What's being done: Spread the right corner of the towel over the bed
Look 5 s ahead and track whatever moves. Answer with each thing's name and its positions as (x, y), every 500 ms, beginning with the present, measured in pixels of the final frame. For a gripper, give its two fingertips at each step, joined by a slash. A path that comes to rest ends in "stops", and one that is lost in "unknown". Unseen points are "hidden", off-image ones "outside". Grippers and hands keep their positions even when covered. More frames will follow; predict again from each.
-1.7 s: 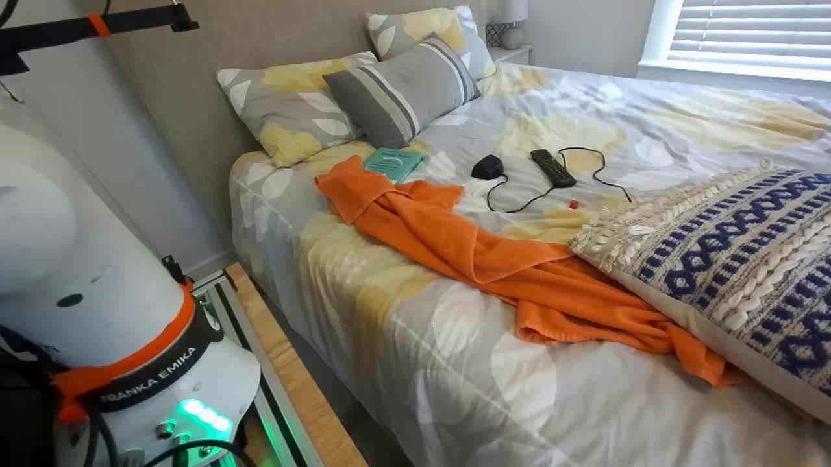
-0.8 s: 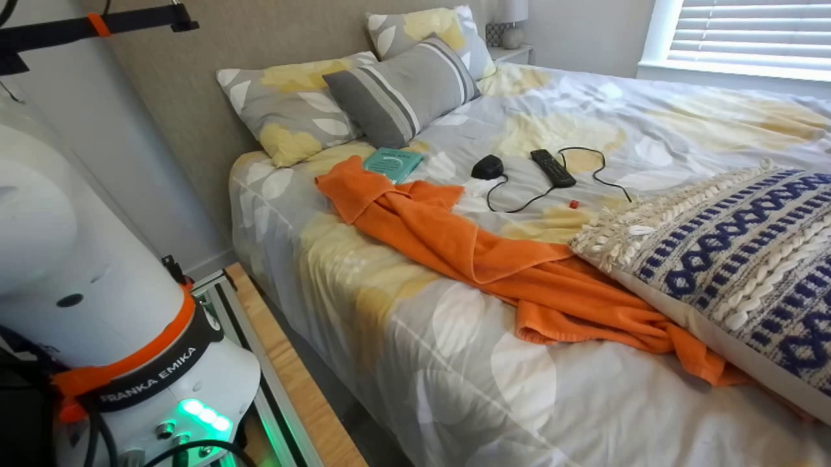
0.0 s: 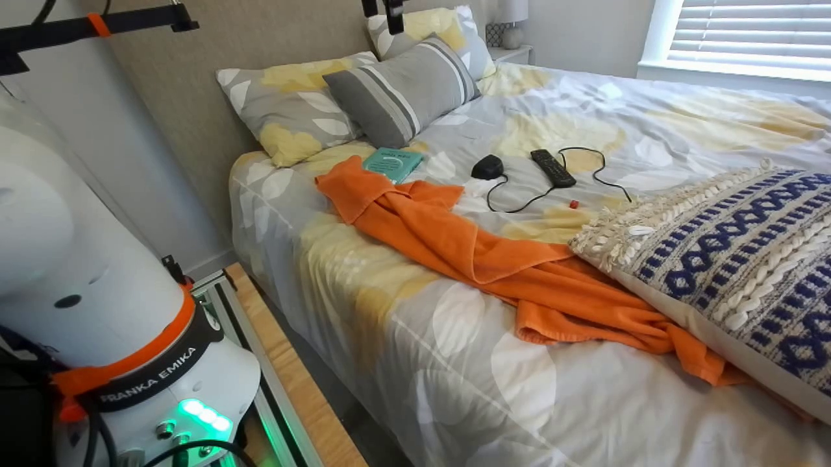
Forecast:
gripper: (398, 33)/(374, 18) (409, 104)/(393, 86) (430, 149)/(417, 127) (438, 163)/(427, 142) (441, 169)/(430, 147) (444, 170)/(433, 149) (454, 190)/(445, 169) (460, 196)/(453, 176) (460, 195)/(458, 186) (463, 196)/(460, 189) (466, 199)/(464, 187)

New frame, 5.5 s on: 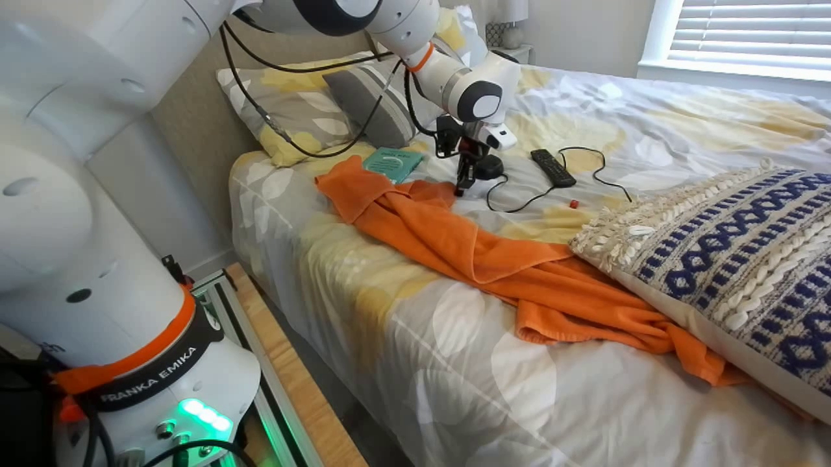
orange towel: (509, 269) (507, 264) (504, 259) (503, 255) (503, 253) (502, 247) (502, 241) (502, 236) (501, 234) (502, 242) (503, 249)
gripper: (459, 196)/(459, 194) (461, 178)/(461, 177) (491, 122)/(491, 122) (506, 91)/(505, 90) (516, 85)/(515, 84) (532, 61)/(531, 61) (535, 29)/(533, 29) outside outside (577, 7)/(545, 13) (585, 25)/(553, 34)

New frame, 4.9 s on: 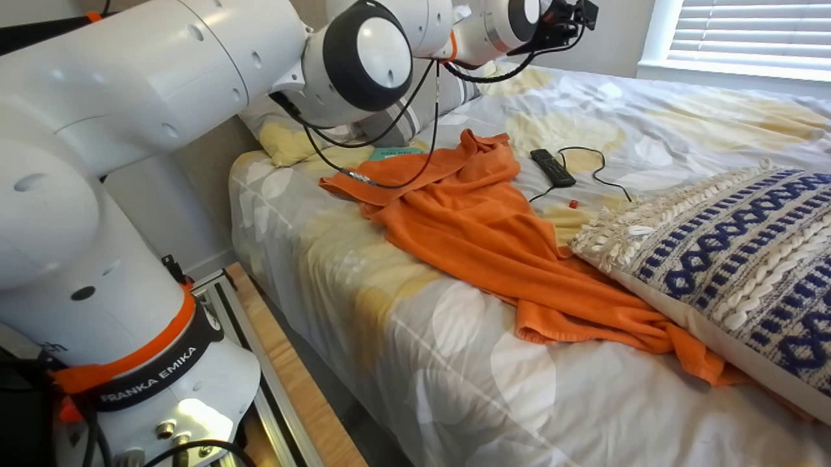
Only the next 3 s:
gripper: (593, 25)/(559, 34) (537, 42)/(514, 53) (531, 53)/(507, 63) (526, 41)/(499, 46) (515, 57)/(487, 63) (484, 69)/(455, 73) (483, 70)/(454, 71)

